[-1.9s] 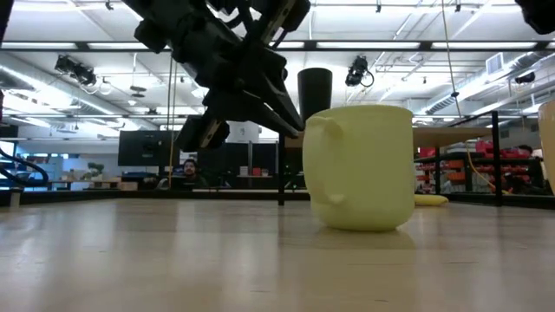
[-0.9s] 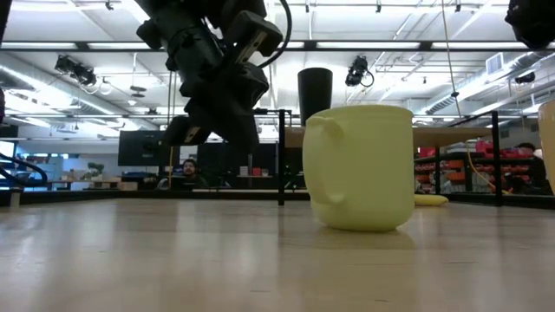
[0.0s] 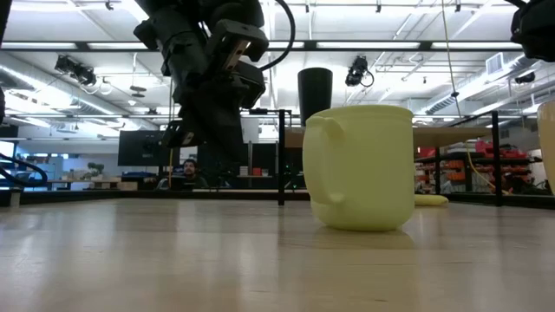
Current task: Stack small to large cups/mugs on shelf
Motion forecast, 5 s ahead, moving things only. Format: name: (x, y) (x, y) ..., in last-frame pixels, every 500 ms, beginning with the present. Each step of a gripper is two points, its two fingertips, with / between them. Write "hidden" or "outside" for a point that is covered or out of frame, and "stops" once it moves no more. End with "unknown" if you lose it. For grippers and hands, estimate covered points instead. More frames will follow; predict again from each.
white and orange-yellow mug: (553, 163) (550, 163) (512, 122) (449, 92) (410, 76) (393, 81) (382, 88) (377, 96) (374, 102) stops
robot's left gripper: (237, 161)/(239, 159) (237, 161)/(238, 160) (239, 162)/(240, 160) (244, 162)/(245, 161) (246, 161)/(247, 160) (251, 160)/(251, 160) stops
robot's right gripper: outside outside (530, 107)/(532, 107) (457, 63)/(458, 63) (424, 67)/(425, 67) (392, 64)/(393, 64) (390, 79)/(391, 79) (382, 87)/(383, 87) (380, 95)/(380, 95) stops

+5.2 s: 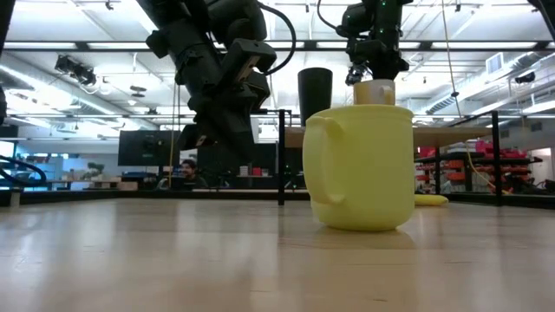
pale yellow mug: (359, 168) (359, 168) (359, 168) (359, 168) (359, 168) (359, 168) (367, 168) (409, 168) (443, 170) stops
robot's left gripper: (251, 162)/(252, 160) (251, 161)/(251, 160) (250, 161)/(251, 160) (250, 161)/(251, 160) (193, 162)/(195, 159) (222, 139)/(224, 134) (280, 161)/(285, 154) (380, 126)/(384, 120) (409, 147)/(413, 140) (387, 139)/(390, 135) (367, 158)/(370, 154)
robot's right gripper: (379, 95)/(382, 96) (381, 96)/(384, 97) (379, 84)/(384, 86) (400, 11)/(406, 17) outside (468, 80)/(474, 92) (480, 113)/(487, 124) (471, 114)/(477, 127) (474, 117)/(481, 130) (457, 79)/(461, 91) (442, 121)/(445, 130)

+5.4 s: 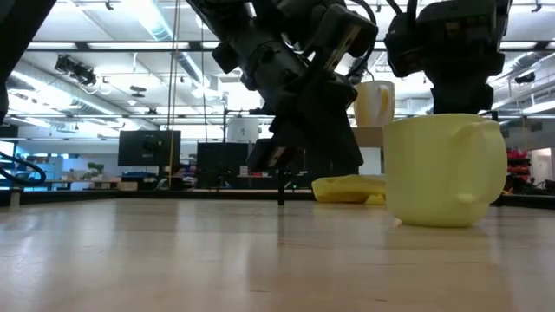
pale yellow mug: (443, 170) (452, 169) (460, 166) (468, 101) (446, 60) (441, 81) (438, 90) (432, 93) (426, 98) (425, 100) (423, 105)
robot's left gripper: (353, 169)/(356, 165) (321, 172)/(324, 169) (278, 166)/(279, 164) (276, 166)/(277, 164) (273, 168)/(274, 166) (274, 168)/(275, 167) (277, 169)/(277, 169) stops
robot's right gripper: (439, 137)/(442, 145) (443, 143)/(446, 146) (450, 145)/(450, 146) (456, 88)/(456, 88) (458, 52)/(459, 52) (445, 70)/(445, 70) (445, 78)/(446, 78) (437, 83)/(437, 83) (434, 87)/(434, 87) (434, 92)/(435, 92) (434, 97)/(434, 97)

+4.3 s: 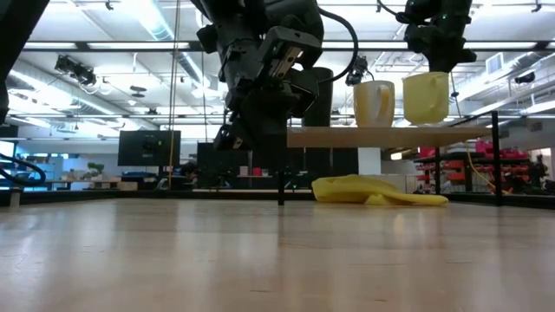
pale yellow mug: (426, 98) (424, 103) (422, 108) stops
robot's left gripper: (279, 170)/(280, 169) (279, 170)/(279, 169) (279, 170)/(279, 169) (279, 170)/(279, 169) (278, 170)/(280, 169) (313, 157)/(314, 155) (374, 107)/(374, 106) (380, 95)/(381, 93) (376, 99)/(377, 98) (375, 100)/(376, 99) (373, 106)/(373, 105)
robot's right gripper: (433, 87)/(433, 87) (434, 95)/(434, 95) (432, 97)/(432, 97) (431, 97)/(434, 97) (426, 91)/(433, 93) (452, 62)/(459, 64) (503, 18)/(506, 21) (488, 56)/(488, 56) (434, 76)/(434, 76) (409, 78)/(409, 78) (416, 89)/(416, 89)

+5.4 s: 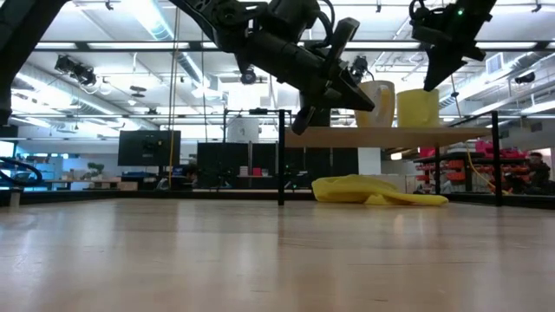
robot's left gripper: (372, 107)/(373, 106) (373, 106)/(373, 105) (373, 106)/(373, 105) (374, 106)/(374, 105) (377, 104)/(377, 104) (376, 106)/(377, 104) (376, 106)/(377, 104) (376, 105)/(377, 104) (374, 108)/(376, 107) (375, 103)/(376, 101) (366, 63)/(366, 62)
robot's right gripper: (427, 91)/(427, 91) (429, 85)/(429, 85) (427, 46)/(427, 46) (405, 51)/(405, 51) (395, 78)/(395, 78) (405, 78)/(405, 78) (405, 87)/(405, 87) (397, 88)/(397, 88) (393, 90)/(393, 90) (410, 56)/(410, 56) (439, 1)/(440, 3)

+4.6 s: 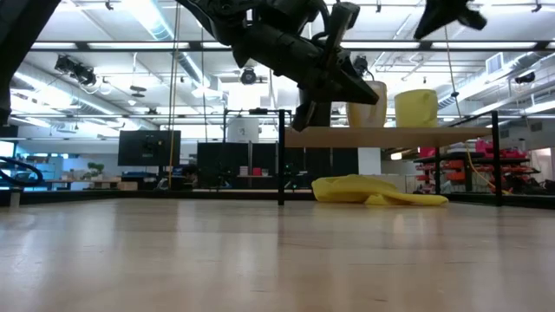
robot's left gripper: (375, 101)/(376, 99) (357, 45)/(358, 44) (293, 3)/(293, 1) outside outside outside outside outside (108, 4)/(108, 2) (135, 30)/(135, 27) (135, 28)/(135, 25)
robot's right gripper: (415, 43)/(415, 43) outside (472, 12)/(473, 14) outside outside outside outside outside outside outside outside

